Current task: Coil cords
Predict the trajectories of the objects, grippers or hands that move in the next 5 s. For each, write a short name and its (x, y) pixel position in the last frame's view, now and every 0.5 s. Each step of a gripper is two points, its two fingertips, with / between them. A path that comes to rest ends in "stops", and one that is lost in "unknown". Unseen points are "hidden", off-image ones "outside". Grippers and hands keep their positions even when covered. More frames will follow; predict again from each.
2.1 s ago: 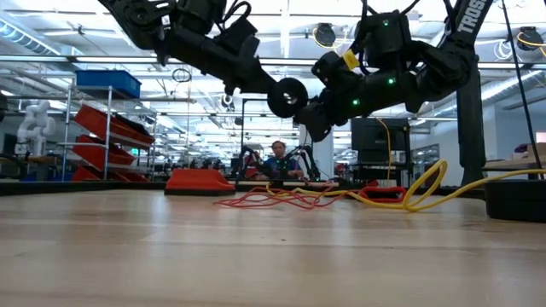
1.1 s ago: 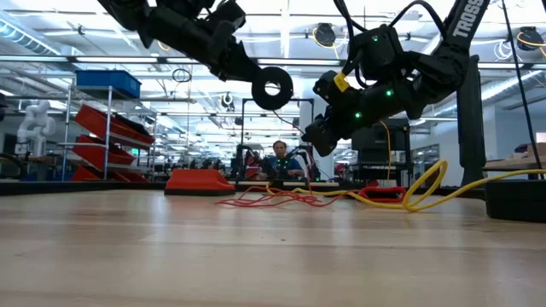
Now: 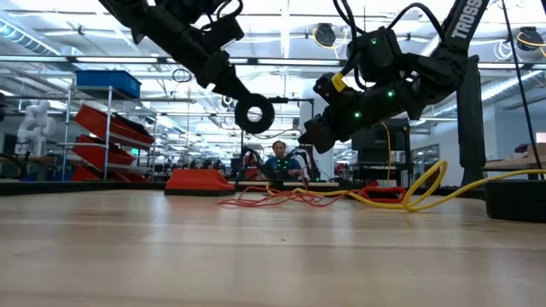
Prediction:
black spool: (254, 113) (247, 143) (270, 125) (281, 131) (286, 119) (290, 107) (292, 96) (282, 93) (278, 95) stops
robot's left gripper: (254, 101)/(254, 101) (250, 129)/(250, 129) (267, 114)/(267, 114) (277, 119)/(277, 119) (283, 98)/(283, 98) (288, 82)/(288, 82) (288, 80)/(288, 80) (278, 80)/(278, 80) (272, 84)/(272, 84) stops
robot's right gripper: (301, 140)/(301, 140) (299, 133)/(299, 133) (291, 112)/(291, 112) (282, 98)/(282, 98) (282, 96)/(282, 96) (281, 104)/(281, 104) (286, 116)/(286, 116) (295, 126)/(295, 126) (295, 132)/(295, 132) (294, 137)/(297, 135) (299, 143)/(301, 143)

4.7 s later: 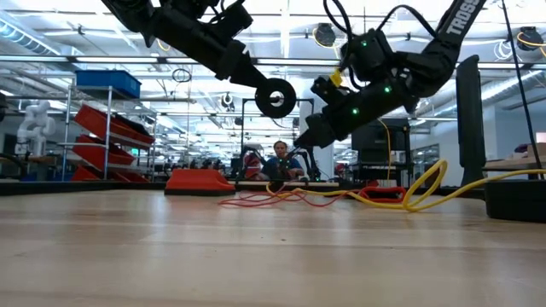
black spool: (276, 98) (276, 98) (276, 98) (276, 99) (273, 104) (271, 107) stops
robot's left gripper: (271, 87)/(271, 87) (271, 87)/(271, 87) (271, 87)/(271, 87) (272, 88)/(272, 88) (269, 92)/(269, 92) (268, 95)/(268, 95) stops
robot's right gripper: (295, 142)/(298, 141) (302, 148)/(305, 147) (298, 166)/(301, 165) (294, 165)/(298, 165) (297, 169)/(298, 169) (300, 168)/(300, 168) (305, 167)/(307, 165) (306, 170)/(307, 169) (307, 177)/(308, 175) (316, 165)/(317, 163) (314, 165)/(314, 164)

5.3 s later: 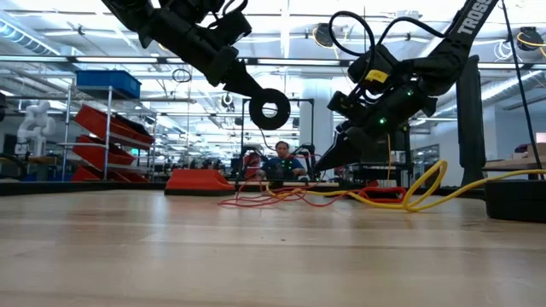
black spool: (269, 109) (268, 110) (255, 125) (265, 150) (278, 132) (291, 117) (300, 104) (300, 89) (296, 74) (292, 59) (283, 71)
robot's left gripper: (266, 97)/(266, 97) (266, 99)/(266, 99) (255, 112)/(255, 112) (262, 139)/(262, 139) (275, 120)/(275, 120) (285, 105)/(285, 105) (293, 93)/(293, 93) (299, 80)/(299, 80) (299, 74)/(299, 74) (286, 53)/(286, 53) (276, 68)/(276, 68)
robot's right gripper: (316, 168)/(316, 166) (316, 168)/(316, 168) (316, 146)/(316, 146) (314, 123)/(314, 123) (304, 99)/(304, 99) (297, 81)/(297, 81) (291, 89)/(291, 89) (292, 92)/(292, 92) (296, 109)/(296, 109) (292, 119)/(293, 119) (289, 118)/(290, 117)

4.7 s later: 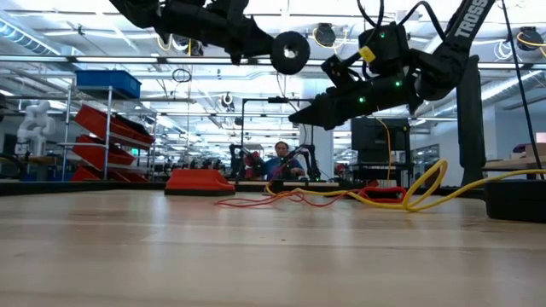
black spool: (290, 53) (278, 82) (266, 112) (266, 122) (281, 104) (297, 85) (301, 77) (306, 71) (311, 66) (308, 73) (296, 95)
thin red cord: (284, 187) (285, 188) (287, 189) (289, 189) (292, 189) (295, 188) (298, 187) (299, 187) (298, 188) (298, 189) (301, 191)
robot's left gripper: (283, 49)/(283, 49) (271, 77)/(271, 77) (258, 98)/(258, 98) (268, 116)/(268, 116) (283, 94)/(283, 94) (287, 78)/(287, 78) (288, 62)/(288, 62) (291, 57)/(291, 57) (294, 48)/(294, 48) (301, 73)/(301, 73) (288, 94)/(288, 94)
robot's right gripper: (291, 118)/(292, 118) (289, 120)/(290, 120) (291, 127)/(291, 127) (283, 113)/(283, 113) (287, 96)/(287, 96) (287, 91)/(287, 91) (284, 80)/(285, 80) (285, 80)/(285, 80) (281, 99)/(281, 99) (304, 115)/(304, 115) (305, 136)/(306, 135)

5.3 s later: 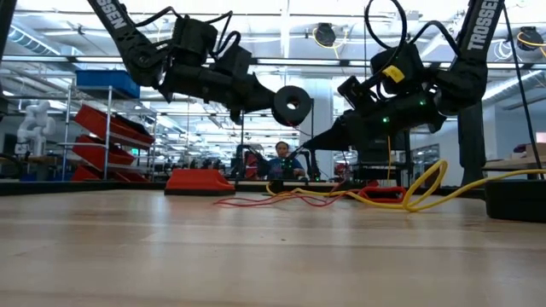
black spool: (292, 106) (291, 107) (290, 108) (289, 110) (287, 111) (286, 112) (283, 130) (292, 114) (296, 98) (299, 82) (292, 81)
thin red cord: (303, 192) (304, 192) (306, 191) (306, 191) (306, 191) (307, 190) (302, 187) (290, 187) (284, 188) stops
robot's left gripper: (283, 102)/(283, 102) (283, 103)/(284, 103) (283, 104)/(283, 104) (283, 106)/(283, 106) (282, 107)/(282, 107) (282, 108)/(282, 108) (278, 123)/(278, 122) (286, 109)/(286, 109) (283, 91)/(283, 91) (287, 70)/(287, 70) (286, 73)/(286, 73)
robot's right gripper: (305, 143)/(305, 143) (308, 153)/(308, 153) (332, 142)/(331, 142) (338, 149)/(337, 148) (345, 139)/(343, 139) (342, 140)/(342, 140) (335, 118)/(335, 118) (315, 80)/(315, 80) (283, 86)/(283, 86) (281, 97)/(281, 97) (282, 127)/(283, 127)

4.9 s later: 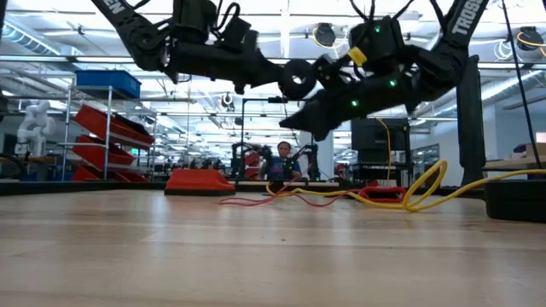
black spool: (297, 79) (275, 89) (273, 89) (274, 87) (281, 70) (282, 69) (265, 109) (257, 130) (263, 125) (271, 123) (278, 120)
robot's left gripper: (289, 74)/(289, 74) (271, 83)/(271, 83) (270, 84)/(270, 84) (271, 83)/(270, 82) (276, 66)/(276, 66) (277, 65)/(277, 64) (264, 100)/(264, 100) (252, 126)/(252, 126) (259, 114)/(259, 114) (250, 131)/(250, 131) (269, 111)/(269, 111)
robot's right gripper: (281, 121)/(282, 120) (284, 133)/(285, 132) (299, 151)/(299, 151) (302, 156)/(302, 156) (302, 155)/(301, 155) (301, 153)/(300, 153) (300, 151)/(300, 151) (294, 137)/(294, 137) (304, 157)/(304, 157) (306, 138)/(306, 138) (287, 98)/(287, 98)

